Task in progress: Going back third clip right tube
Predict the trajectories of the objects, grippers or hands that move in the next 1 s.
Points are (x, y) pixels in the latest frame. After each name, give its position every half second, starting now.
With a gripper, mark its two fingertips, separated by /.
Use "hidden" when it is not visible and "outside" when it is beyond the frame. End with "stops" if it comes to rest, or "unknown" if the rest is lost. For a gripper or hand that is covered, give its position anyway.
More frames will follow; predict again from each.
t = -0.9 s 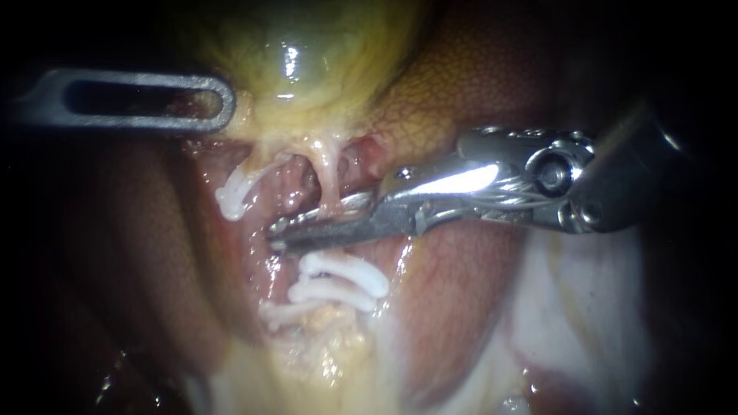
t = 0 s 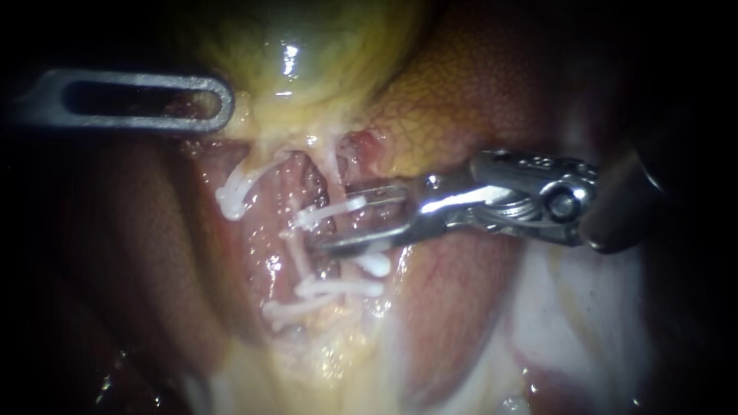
right gripper: (343, 191)/(314, 248) (392, 203)/(391, 276) (447, 194)/(449, 277)

